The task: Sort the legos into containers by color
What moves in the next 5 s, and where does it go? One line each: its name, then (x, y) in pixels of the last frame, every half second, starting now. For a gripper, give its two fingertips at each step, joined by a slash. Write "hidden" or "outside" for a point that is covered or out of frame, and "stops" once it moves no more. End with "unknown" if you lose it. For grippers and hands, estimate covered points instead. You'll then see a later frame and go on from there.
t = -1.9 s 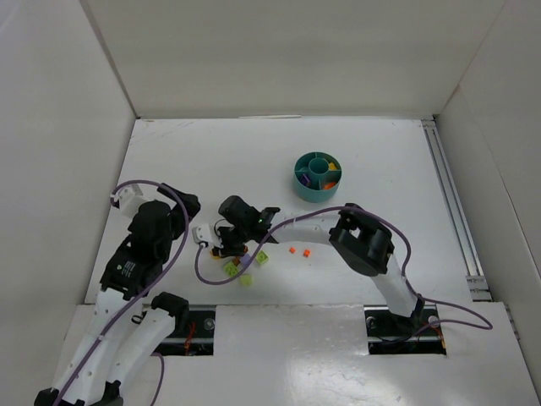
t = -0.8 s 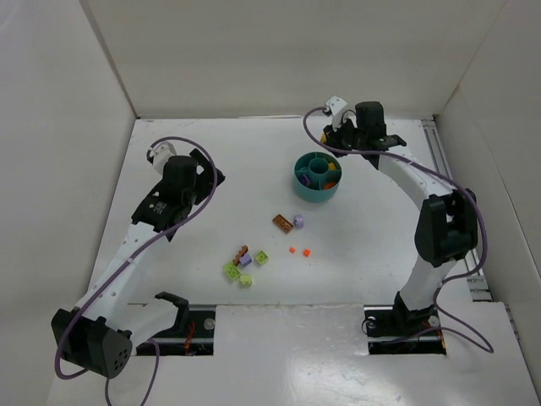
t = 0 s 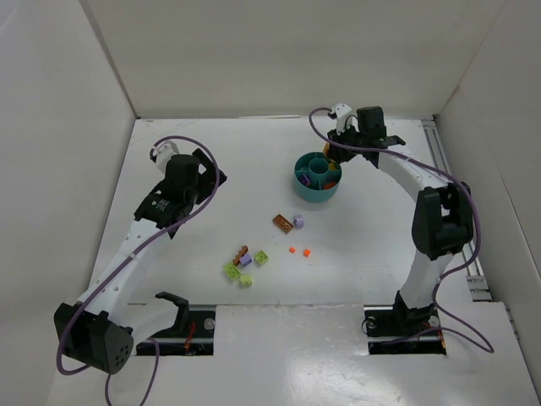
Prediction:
yellow lego brick: (329, 150) (328, 153) (328, 156) (328, 158) (327, 159) (327, 162) (327, 162) hidden (327, 162) stops
robot's left gripper: (197, 192)/(221, 172) (196, 191)/(221, 171) (196, 191)/(220, 171) (196, 192)/(221, 172) (198, 192)/(223, 174) (204, 193)/(229, 176) (207, 195)/(234, 179) (205, 202)/(233, 186) (222, 222)/(251, 208) (219, 248)/(247, 232) (218, 249)/(245, 233)
robot's right gripper: (328, 154)/(333, 151) (328, 157)/(333, 154) (326, 159)/(331, 156) (324, 162)/(333, 156) (322, 159)/(330, 154) (323, 154)/(332, 147) (315, 167)/(332, 151) (303, 197)/(322, 176) (315, 224)/(333, 201) (320, 229)/(339, 206) (320, 226)/(339, 204)

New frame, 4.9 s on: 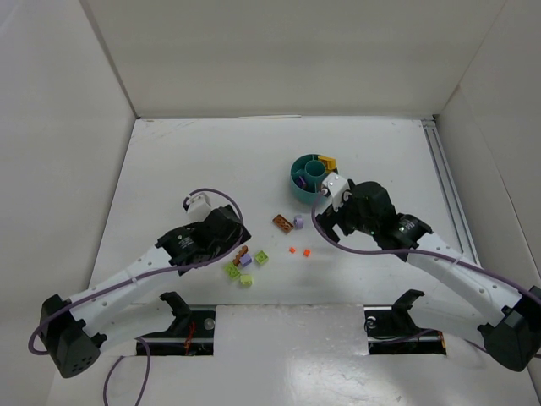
robot's left gripper: (218, 249)/(245, 233) (230, 253)/(249, 246) (242, 257)/(259, 253) (238, 263)/(254, 258) (240, 261)/(251, 257) (241, 263)/(250, 259) (252, 237)/(261, 234) (295, 170)/(304, 169) (305, 177)/(314, 178) (299, 174)/(318, 175) (289, 177)/(318, 180)
robot's right gripper: (320, 227)/(339, 205) (321, 229)/(341, 207) (320, 232)/(340, 210) (321, 234)/(340, 213) (324, 233)/(344, 212) (326, 232)/(347, 211) (331, 228)/(353, 208) (344, 221)/(368, 206) (353, 216)/(378, 202) (352, 218)/(376, 203) (345, 220)/(367, 202)

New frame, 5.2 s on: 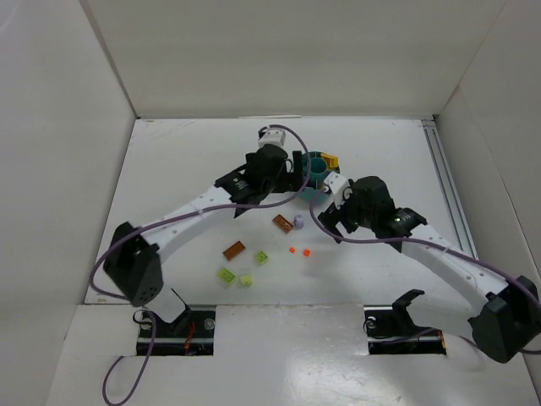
light purple rounded lego: (298, 222) hidden hidden hidden hidden hidden hidden (309, 184) stops
robot's left gripper: (271, 178)/(302, 178) (222, 233)/(251, 223) (215, 240)/(242, 226) (221, 237)/(249, 225) (221, 235)/(249, 224) (221, 235)/(250, 225) (224, 239)/(252, 230) stops
robot's right gripper: (324, 228)/(341, 206) (298, 238)/(313, 220) (298, 224)/(302, 220) (295, 199)/(300, 194) (305, 180)/(309, 175) (305, 182)/(314, 173) (303, 203)/(316, 184) (307, 260)/(315, 241) (304, 258)/(308, 250) (303, 254)/(305, 251) (299, 222)/(302, 219)

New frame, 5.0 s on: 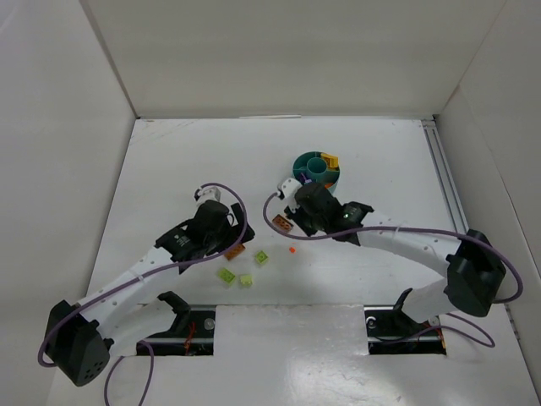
robot's left gripper: (225, 242)/(253, 232) (229, 230)/(258, 222) (230, 222)/(258, 214) (230, 222)/(259, 214) (229, 221)/(258, 213) (228, 219)/(256, 211) (223, 232)/(251, 222) (222, 237)/(250, 227) (222, 236)/(250, 227) (227, 236)/(255, 227) (232, 218)/(260, 212)
robot's right gripper: (299, 222)/(302, 218) (328, 173)/(332, 170) (330, 176)/(334, 173) (330, 177)/(333, 175) (324, 180)/(335, 170) (318, 193)/(329, 181) (294, 247)/(301, 233) (290, 254)/(294, 245) (291, 249)/(292, 248) (304, 189)/(305, 187) (322, 173)/(325, 170)

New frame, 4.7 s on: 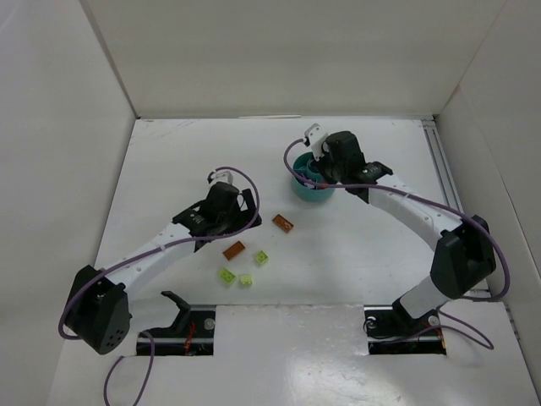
robot's left gripper: (231, 226)/(259, 218) (232, 217)/(260, 211) (246, 217)/(274, 214) (270, 221)/(291, 206) (269, 227)/(285, 213) (271, 225)/(283, 213) (278, 222)/(284, 216) (267, 199)/(273, 193) (267, 149)/(275, 144) (281, 129)/(289, 126) (289, 138)/(297, 136)
robot's right gripper: (323, 169)/(324, 168) (319, 177)/(326, 170) (329, 177)/(338, 169) (354, 198)/(366, 191) (366, 201)/(379, 194) (373, 200)/(387, 193) (377, 201)/(391, 194) (376, 202)/(390, 195) (378, 201)/(393, 194) stops

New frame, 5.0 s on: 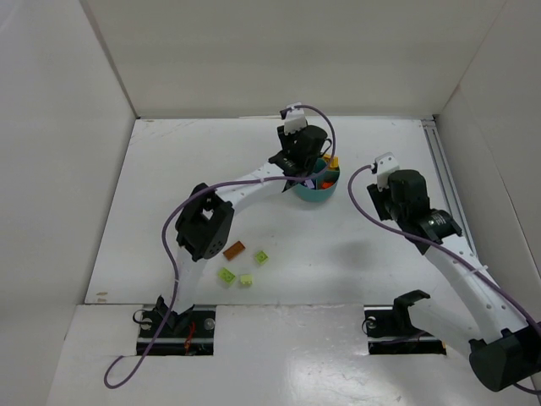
brown flat lego plate: (234, 250) (234, 250) (234, 250) (234, 250) (234, 250) hidden hidden (232, 247) (242, 222) (252, 197) (278, 169)
robot's left gripper: (289, 138)/(297, 136) (295, 147)/(302, 145) (296, 148)/(306, 144) (269, 148)/(298, 137) (202, 206)/(229, 189) (187, 231)/(209, 208) (185, 234)/(206, 210) (185, 235)/(205, 211) (184, 236)/(204, 212) (181, 234)/(201, 210) (184, 231)/(204, 207)
robot's right gripper: (381, 202)/(395, 196) (381, 203)/(394, 197) (380, 203)/(394, 197) (366, 200)/(381, 189) (268, 242)/(266, 225) (236, 258)/(229, 243) (235, 259)/(228, 246) (236, 252)/(230, 241) (233, 252)/(229, 245) (254, 197)/(253, 188) (292, 153)/(296, 146)

